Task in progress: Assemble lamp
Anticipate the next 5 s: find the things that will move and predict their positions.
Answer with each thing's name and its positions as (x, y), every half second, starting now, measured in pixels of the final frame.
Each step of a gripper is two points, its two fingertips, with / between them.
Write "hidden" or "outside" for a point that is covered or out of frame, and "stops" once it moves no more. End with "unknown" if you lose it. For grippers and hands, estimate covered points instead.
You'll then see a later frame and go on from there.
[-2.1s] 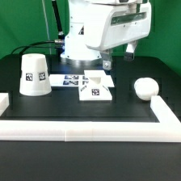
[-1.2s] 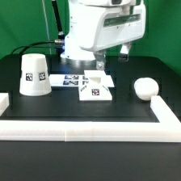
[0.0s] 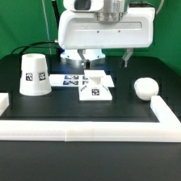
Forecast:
white lamp base: (95, 87) (95, 87) (95, 87) (95, 87) (95, 87) (95, 88) (96, 88) (96, 88) (97, 89) (104, 95) (115, 102)
gripper: (89, 68)/(119, 67) (79, 68)/(108, 68) (79, 69)/(107, 69) (80, 72)/(107, 71) (81, 73)/(107, 73) (82, 76)/(108, 76) (85, 79)/(105, 78) (85, 79)/(105, 78) (86, 81)/(107, 80) (93, 85)/(114, 84) (102, 92)/(125, 91)

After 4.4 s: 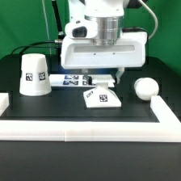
white lamp base: (102, 93) (113, 101) (123, 108) (134, 114) (142, 116) (143, 116) stops
gripper: (91, 84)/(112, 83) (101, 91)/(123, 90) (110, 99)/(135, 97) (122, 105)/(148, 104) (131, 107)/(158, 106) (127, 100)/(158, 98) (122, 83)/(153, 81) (132, 76)/(161, 75) (131, 77)/(160, 75) (127, 79)/(154, 78) (136, 79)/(163, 77)

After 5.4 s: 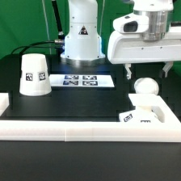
white lamp bulb: (146, 89) (146, 89) (146, 89) (146, 89) (146, 89) hidden hidden hidden (143, 73) (143, 70) (142, 69)
gripper: (135, 79)/(161, 77) (137, 79)/(163, 77) (135, 79)/(161, 78) (134, 82)/(160, 81) (134, 88)/(159, 86) (133, 93)/(157, 92) (135, 93)/(155, 92) (134, 91)/(154, 90) (130, 74)/(151, 72) (132, 80)/(155, 78) (131, 75)/(155, 72)

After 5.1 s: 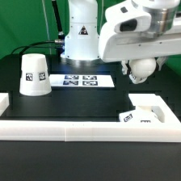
white lamp bulb: (141, 69) (138, 67) (136, 61) (136, 59) (140, 56) (145, 53) (145, 58) (146, 65) (148, 71) (148, 75) (148, 75)
gripper: (130, 73)/(153, 70) (126, 65)/(150, 63) (122, 66)/(147, 64) (124, 60)/(149, 58) (128, 57)/(154, 55) (133, 52)/(159, 51) (134, 58)/(159, 57) (134, 65)/(160, 63) (136, 70)/(161, 68) (137, 75)/(161, 73) (136, 74)/(161, 73)

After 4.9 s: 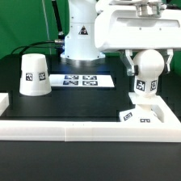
gripper: (137, 74)/(161, 73) (131, 74)/(160, 72) (132, 69)/(161, 67) (131, 68)/(160, 67) (133, 71)/(162, 66) (132, 74)/(161, 67) (134, 73)/(158, 68) (133, 72)/(160, 69) (132, 71)/(162, 71) (135, 71)/(164, 73) (130, 73)/(166, 73)

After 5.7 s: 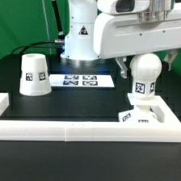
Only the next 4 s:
gripper: (130, 76)/(161, 71) (136, 76)/(156, 67) (139, 76)/(151, 67) (138, 75)/(152, 68) (133, 74)/(158, 69) (131, 72)/(162, 71) (133, 71)/(161, 74) (132, 70)/(163, 75) (130, 73)/(167, 73)

